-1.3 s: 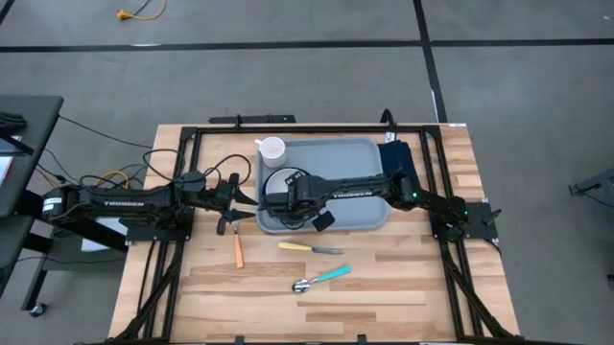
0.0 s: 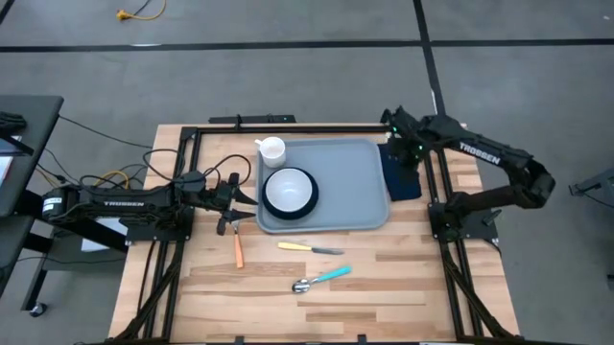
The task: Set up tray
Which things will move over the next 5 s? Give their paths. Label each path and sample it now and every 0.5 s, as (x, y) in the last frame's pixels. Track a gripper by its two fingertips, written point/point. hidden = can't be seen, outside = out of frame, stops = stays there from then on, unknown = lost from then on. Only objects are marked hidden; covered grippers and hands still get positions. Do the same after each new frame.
dark blue napkin: (399, 171) (399, 171) (399, 171) (399, 171) (400, 171) (401, 171) (407, 173) (406, 173) (407, 168) (398, 171) (386, 164)
robot's right gripper: (402, 166)/(402, 163) (403, 186)/(404, 182) (404, 188)/(404, 185) (400, 184)/(401, 180) (401, 189)/(403, 178) (406, 199)/(407, 190) (409, 197)/(410, 190) (410, 193)/(410, 193) (414, 185)/(414, 185) (405, 183)/(405, 183) (381, 154)/(381, 154)

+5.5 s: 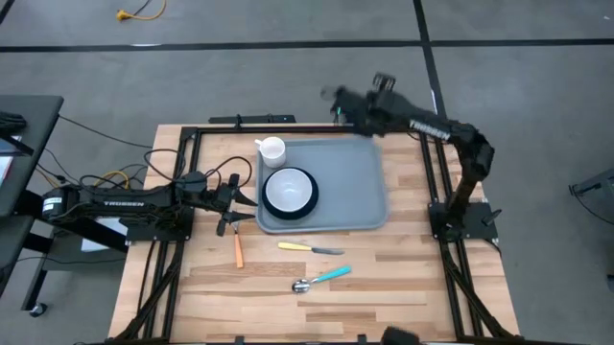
dark blue napkin: (364, 119) (355, 131) (349, 158) (346, 175) (346, 176) (349, 175) (349, 177) (343, 177) stops
robot's right gripper: (375, 95)/(375, 95) (365, 135)/(365, 135) (364, 173)/(364, 173) (349, 194)/(349, 194) (354, 194)/(354, 194) (362, 191)/(362, 191) (352, 201)/(352, 201) (347, 193)/(347, 193) (342, 199)/(343, 195) (342, 203)/(345, 192) (339, 197)/(343, 184)

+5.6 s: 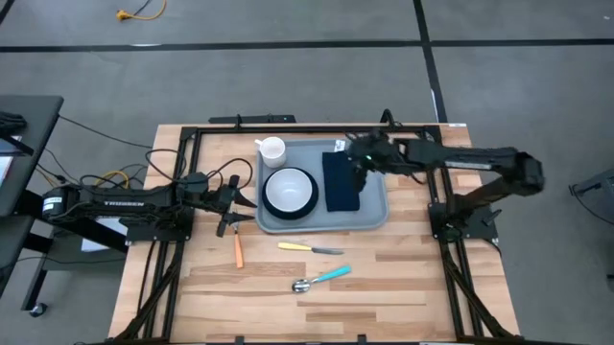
robot's left gripper: (258, 208)/(255, 217) (258, 209)/(255, 219) (258, 211)/(255, 221) (258, 210)/(255, 220) (262, 204)/(259, 214) (264, 191)/(265, 196) (253, 189)/(251, 195) (254, 190)/(258, 194) (242, 210)/(248, 212) (239, 230)/(246, 231) (234, 233)/(243, 235)
robot's right gripper: (347, 164)/(355, 150) (367, 171)/(378, 161) (337, 204)/(341, 188) (332, 232)/(329, 216) (334, 215)/(332, 199) (335, 209)/(334, 193) (334, 200)/(334, 185) stops

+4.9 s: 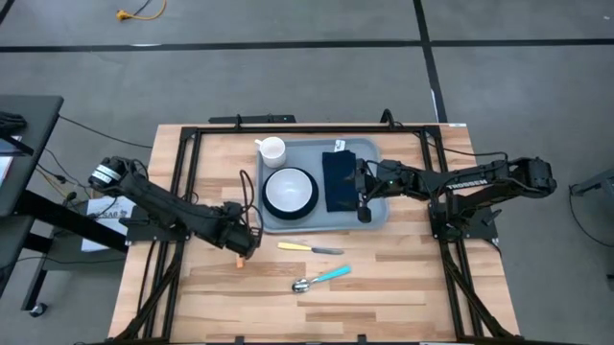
orange-handled fork: (237, 241) (237, 241) (237, 241) (237, 241) (237, 241) (237, 241) (237, 242) (236, 242) (237, 244) (242, 242) (260, 224)
robot's left gripper: (235, 233)/(242, 234) (231, 232)/(241, 235) (228, 236)/(238, 237) (232, 236)/(242, 237) (232, 234)/(242, 235) (233, 234)/(243, 235) (234, 237)/(243, 238) (234, 238)/(237, 239) (234, 238)/(236, 238) (240, 240)/(242, 240) (261, 236)/(263, 237)

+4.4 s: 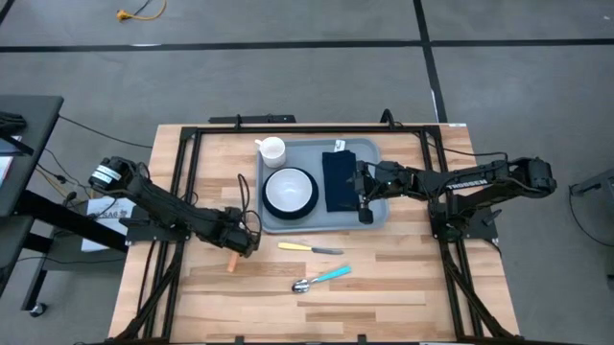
orange-handled fork: (238, 245) (256, 228) (274, 210) (290, 192) (296, 170) (303, 180) (318, 189) (324, 193) (330, 196) (337, 200) (336, 200)
robot's left gripper: (238, 239)/(240, 239) (256, 240)/(258, 241) (274, 210)/(276, 211) (295, 185)/(296, 185) (296, 170)/(297, 171) (306, 178)/(307, 179) (320, 185)/(321, 187) (329, 195)/(329, 198) (333, 200)/(333, 202) (338, 202)/(338, 204) (338, 202)/(338, 204)
robot's right gripper: (337, 203)/(337, 187) (336, 201)/(335, 185) (332, 197)/(332, 180) (344, 195)/(344, 179) (340, 194)/(340, 176) (341, 198)/(340, 181) (342, 211)/(339, 193) (345, 226)/(341, 208) (343, 225)/(339, 206) (328, 231)/(324, 211) (325, 228)/(322, 211)

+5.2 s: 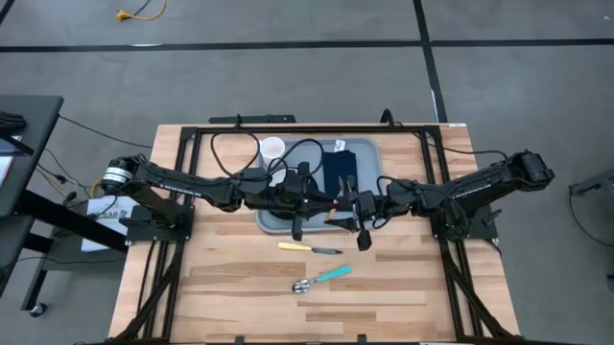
orange-handled fork: (336, 199) (336, 200) (336, 200) (336, 200) (334, 180) (332, 161) (338, 153) (345, 148) (346, 148) (329, 154) (336, 165)
robot's left gripper: (338, 201)/(338, 204) (338, 200)/(338, 203) (338, 191)/(338, 205) (323, 179)/(325, 203) (261, 163)/(276, 177) (235, 166)/(253, 178) (222, 150)/(240, 161) (205, 161)/(224, 168) (189, 166)/(210, 167) (210, 172)/(225, 184) (225, 176)/(236, 193)
robot's right gripper: (324, 222)/(322, 213) (323, 219)/(323, 215) (324, 220)/(323, 215) (324, 220)/(323, 216) (324, 203)/(324, 199) (325, 180)/(326, 176) (330, 159)/(331, 157) (339, 167)/(342, 165) (340, 171)/(343, 170) (325, 178)/(328, 177) (337, 184)/(341, 183)

